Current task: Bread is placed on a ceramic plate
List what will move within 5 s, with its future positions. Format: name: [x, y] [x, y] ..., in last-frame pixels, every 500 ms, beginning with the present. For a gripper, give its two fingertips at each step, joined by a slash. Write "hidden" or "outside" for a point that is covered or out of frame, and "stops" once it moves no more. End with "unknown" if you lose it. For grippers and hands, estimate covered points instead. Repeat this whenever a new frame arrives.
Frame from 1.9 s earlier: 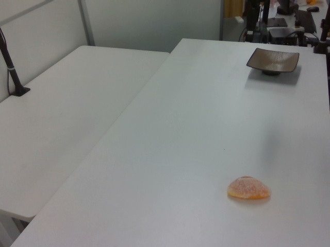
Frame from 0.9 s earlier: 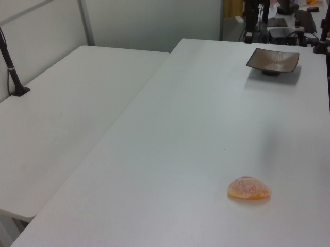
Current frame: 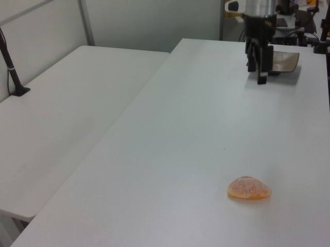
bread: [249, 188] [249, 188] [249, 188] [249, 188] [249, 188] [249, 188] [249, 189] [249, 186] [250, 162] [250, 113] [261, 69]
robot gripper: [262, 83]/[252, 70] [271, 117]/[257, 101] [267, 150]/[255, 132] [262, 179]/[251, 158] [258, 195]/[248, 172] [256, 197]/[247, 174] [254, 197]/[247, 180] [252, 189]/[248, 178] [253, 165]/[249, 155] [253, 116]/[250, 107] [263, 71]/[261, 63]

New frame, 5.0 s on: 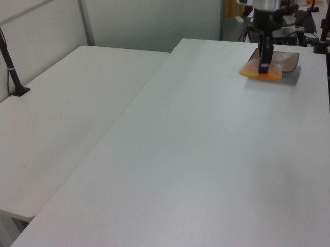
bread: [260, 70] [264, 51] [265, 39] [260, 40] [264, 47] [265, 56] [268, 59] [269, 61] stops
robot gripper: [263, 73]/[261, 64] [266, 53]/[264, 46] [267, 41]/[265, 35] [262, 42]/[261, 37] [266, 48]/[265, 43] [267, 57]/[267, 53] [270, 62]/[269, 57] [271, 64]/[270, 56] [272, 57]/[271, 48] [274, 36]/[273, 29] [275, 19]/[273, 12]

